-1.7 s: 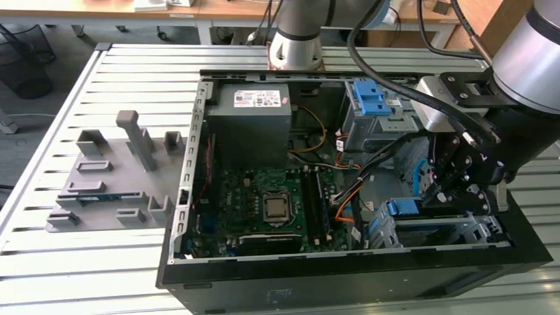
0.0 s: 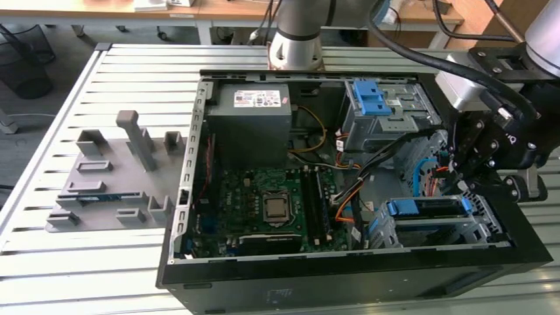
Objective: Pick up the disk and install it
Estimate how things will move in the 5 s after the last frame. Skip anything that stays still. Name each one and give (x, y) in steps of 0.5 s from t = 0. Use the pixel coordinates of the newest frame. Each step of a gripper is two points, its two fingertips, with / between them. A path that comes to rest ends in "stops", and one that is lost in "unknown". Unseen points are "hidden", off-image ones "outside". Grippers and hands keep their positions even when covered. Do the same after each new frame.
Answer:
gripper: (452, 189)/(452, 190) (463, 188)/(463, 189) (467, 186)/(467, 186) (470, 181)/(471, 182) (469, 176)/(469, 176) (466, 168)/(466, 169) (465, 164)/(465, 165) (465, 164)/(466, 165) (469, 167)/(469, 168) (462, 160)/(465, 165) (460, 159)/(466, 168)

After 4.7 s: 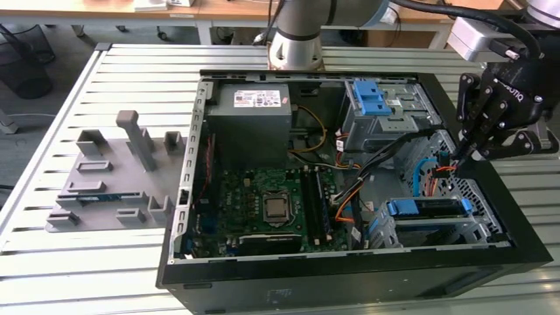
gripper: (462, 160)/(465, 165) (460, 161)/(466, 170) (461, 166)/(467, 175) (460, 169)/(466, 178) (461, 171)/(465, 176) (459, 169)/(461, 173) (454, 168)/(456, 172) (454, 176)/(456, 180) (453, 178)/(455, 182) (451, 178)/(453, 182) (450, 182)/(452, 186)

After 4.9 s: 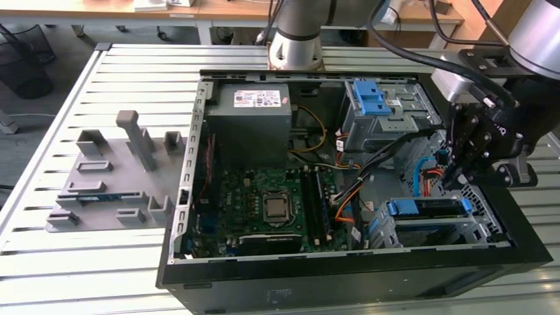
gripper: (450, 181)/(453, 186) (449, 185)/(451, 189) (447, 187)/(449, 191) (447, 191)/(449, 195) (446, 192)/(448, 196) (446, 192)/(448, 196) (447, 192)/(449, 196) (449, 192)/(452, 196) stops

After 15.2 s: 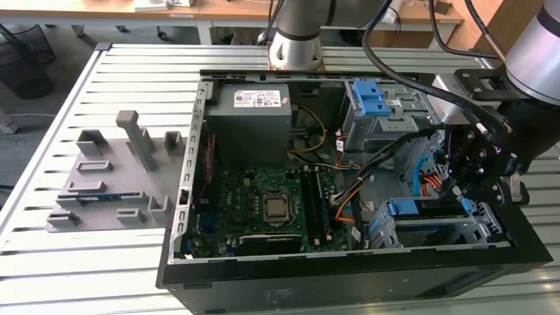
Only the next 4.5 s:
gripper: (447, 195)/(447, 195) (447, 195)/(447, 195) (447, 195)/(447, 195) (443, 195)/(443, 195) (440, 195)/(440, 195) (446, 188)/(446, 188) (442, 187)/(442, 188) (437, 186)/(437, 186) (438, 178)/(438, 179) (441, 169)/(441, 169)

